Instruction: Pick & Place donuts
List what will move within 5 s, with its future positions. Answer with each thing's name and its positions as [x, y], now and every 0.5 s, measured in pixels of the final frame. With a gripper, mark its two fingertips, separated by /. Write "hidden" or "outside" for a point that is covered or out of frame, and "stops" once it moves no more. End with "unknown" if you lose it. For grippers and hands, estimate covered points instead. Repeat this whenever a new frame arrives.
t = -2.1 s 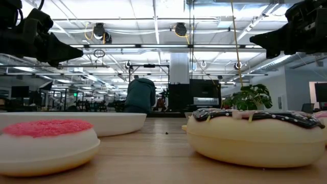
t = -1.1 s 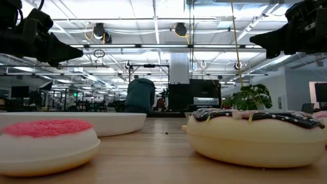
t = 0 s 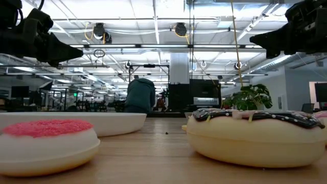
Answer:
robot's left gripper: [85, 54]/[84, 53] [85, 54]/[84, 54] [85, 54]/[84, 53] [85, 54]/[85, 53] [85, 41]/[85, 40] [86, 46]/[86, 46] [87, 41]/[87, 41] [85, 22]/[84, 22] [94, 25]/[93, 24] [95, 36]/[95, 35] [95, 32]/[95, 32]
robot's right gripper: [253, 42]/[253, 42] [253, 42]/[253, 42] [253, 42]/[253, 42] [253, 42]/[253, 42] [253, 42]/[253, 42] [253, 42]/[253, 42] [253, 44]/[253, 44] [258, 40]/[258, 40] outside outside outside

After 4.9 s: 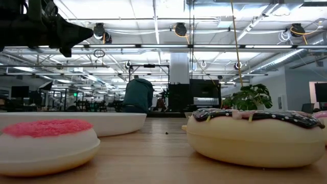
donut with light pink icing: [325, 127] [325, 127] [325, 127] [325, 127] [325, 127] [325, 127] [325, 127] [323, 119] [315, 78] [306, 38] [295, 14]
robot's left gripper: [95, 32]/[94, 31] [95, 37]/[95, 37] [96, 42]/[95, 41] [96, 38]/[95, 38] [96, 39]/[95, 38] [96, 42]/[96, 42] stops
robot's right gripper: outside outside [303, 44]/[302, 44] outside/[307, 44] outside/[326, 74] outside outside outside [319, 45]/[317, 47] outside [283, 21]/[283, 21]

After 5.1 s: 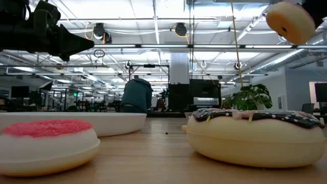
donut with light pink icing: [291, 22] [300, 38] [248, 31] [227, 33] [231, 59] [235, 92] [235, 110] [232, 117] stops
robot's right gripper: [282, 24]/[282, 25] [286, 36]/[285, 37] [238, 34]/[238, 34] [220, 30]/[220, 30] [220, 58]/[220, 59] [233, 91]/[233, 92] [232, 114]/[232, 114] [229, 112]/[230, 114] [223, 96]/[225, 100] [221, 58]/[220, 68] [239, 20]/[237, 24]

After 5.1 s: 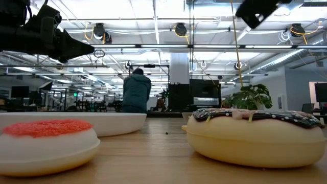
robot's right gripper: [240, 5]/[239, 6] outside [269, 11]/[269, 11] [271, 11]/[271, 11] outside outside outside outside outside outside outside

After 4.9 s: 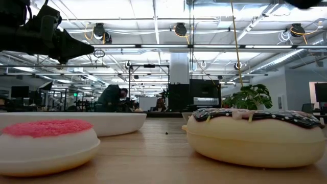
donut with blue icing: hidden hidden hidden hidden hidden hidden hidden [289, 33] [274, 17] [271, 46] [284, 68]
robot's right gripper: outside outside outside outside outside outside [279, 15]/[279, 16] [275, 36]/[275, 36] [260, 10]/[260, 11] [257, 52]/[257, 52] [266, 81]/[266, 81]

